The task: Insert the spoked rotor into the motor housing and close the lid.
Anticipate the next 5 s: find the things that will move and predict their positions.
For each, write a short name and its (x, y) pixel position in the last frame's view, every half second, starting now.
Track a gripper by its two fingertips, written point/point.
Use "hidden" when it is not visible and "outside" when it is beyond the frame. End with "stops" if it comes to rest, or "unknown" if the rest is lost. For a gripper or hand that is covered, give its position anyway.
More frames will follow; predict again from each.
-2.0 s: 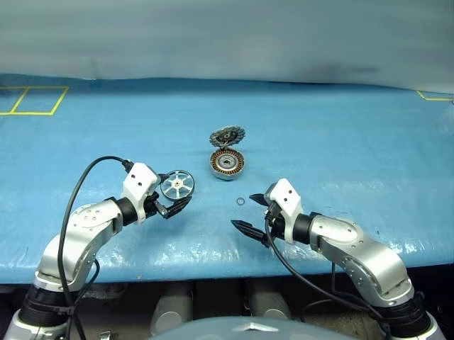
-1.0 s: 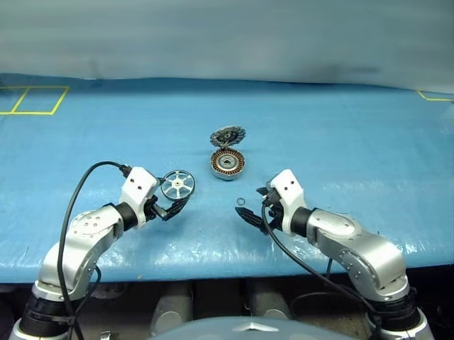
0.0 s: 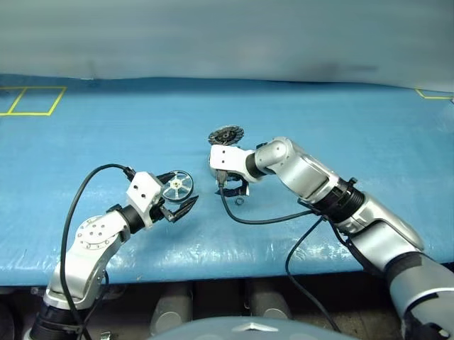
motor housing with copper coils: (226, 164) (226, 164) (226, 166) (219, 172) (214, 184) (213, 189) (213, 193) (212, 197) stops
round metal housing lid: (226, 136) (225, 136) (226, 137) (222, 146) (219, 158) (216, 162) (212, 166) (209, 169) stops
right gripper: (224, 169)/(215, 193) (226, 167)/(218, 189) (226, 170)/(222, 180) (219, 177)/(215, 186) (214, 191)/(210, 199) (217, 187)/(208, 202) (220, 184)/(205, 205) (224, 183)/(211, 212) (248, 195)/(233, 215) (248, 194)/(234, 210) (245, 194)/(233, 207)

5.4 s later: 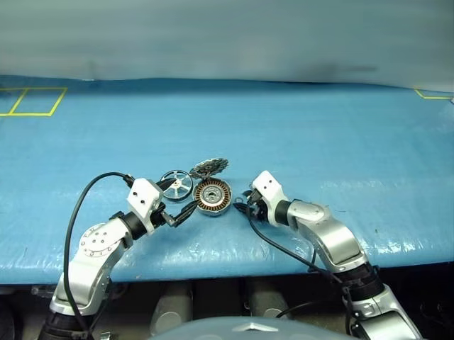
small ring washer: (239, 201) (247, 199) (227, 189) (213, 191) (210, 194) stops
right gripper: (242, 193)/(233, 204) (247, 194)/(242, 201) (227, 184)/(222, 191) (213, 187)/(209, 193) (210, 191)/(206, 196) (210, 191)/(206, 196) (215, 188)/(204, 198) (212, 190)/(208, 194) (210, 191)/(207, 194) (208, 192)/(206, 195) (214, 190)/(212, 193)

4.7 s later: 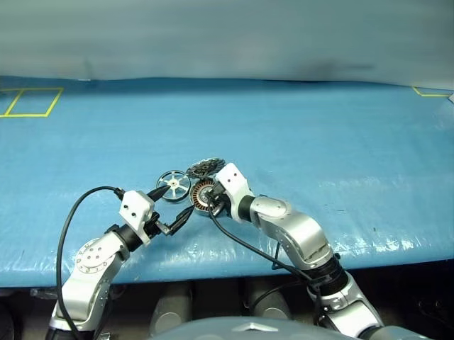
left gripper: (171, 186)/(195, 205) (170, 185)/(193, 206) (151, 167)/(168, 194) (157, 158)/(161, 187) (169, 162)/(164, 188) (176, 169)/(166, 191) (179, 172)/(165, 194) (179, 173)/(168, 191) (179, 173)/(169, 192) stops
right gripper: (207, 193)/(205, 195) (219, 188)/(216, 191) (213, 198)/(210, 201) (212, 206)/(210, 209) (227, 207)/(225, 210) (231, 207)/(230, 210) (232, 207)/(231, 209) stops

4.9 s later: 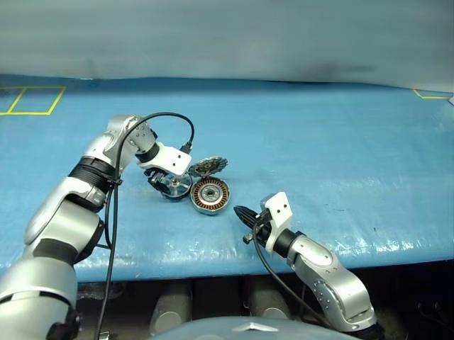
spoked rotor: (175, 185) (176, 184) (167, 184) (174, 187) (214, 196) (210, 190) stops
left gripper: (180, 174)/(170, 193) (180, 180)/(174, 191) (170, 181)/(165, 190) (175, 184)/(170, 195) (215, 194)/(211, 208) (210, 188)/(206, 199) (210, 186)/(206, 197) (210, 187)/(206, 197) (209, 187)/(204, 197) (209, 187)/(205, 197) (214, 182)/(202, 204)

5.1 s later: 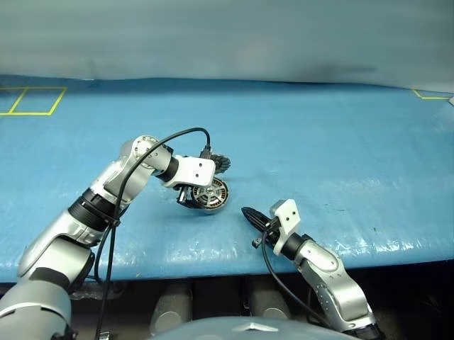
round metal housing lid: (211, 164) (211, 166) (212, 165) (210, 166) (208, 167) (208, 168) (209, 168) (209, 167) (210, 167) (210, 169) (211, 177)
left gripper: (216, 179)/(200, 208) (213, 194)/(208, 208) (200, 192)/(201, 195) (188, 193)/(189, 196) (181, 201)/(183, 204) (183, 203)/(184, 205) (188, 197)/(189, 200) (194, 168)/(195, 171) (194, 131)/(196, 134) (209, 142)/(209, 145) (212, 159)/(212, 162)
right gripper: (243, 207)/(241, 209) (243, 196)/(242, 199) (223, 185)/(222, 188) (208, 184)/(206, 187) (202, 186)/(200, 189) (200, 188)/(198, 190) (205, 194)/(203, 197) (215, 198)/(213, 201) (230, 202)/(228, 205) (238, 206)/(236, 209) (242, 208)/(240, 210)

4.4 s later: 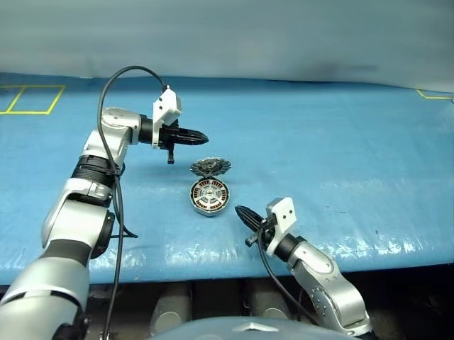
round metal housing lid: (210, 167) (211, 175) (211, 183) (211, 190) (211, 192) (211, 191) (211, 191) (210, 191) (208, 191) stops
left gripper: (208, 138)/(209, 141) (211, 155)/(211, 158) (215, 171)/(214, 174) (212, 183)/(211, 186) (209, 184)/(208, 187) (204, 176)/(204, 179) (187, 183)/(189, 185) (189, 193)/(190, 196) (190, 195)/(191, 198) stops
right gripper: (237, 205)/(235, 208) (241, 207)/(239, 210) (245, 209)/(243, 211) (245, 206)/(243, 208) (241, 191)/(233, 197) (230, 181)/(211, 197) (223, 178)/(202, 200) (217, 178)/(198, 199) (212, 177)/(195, 195) stops

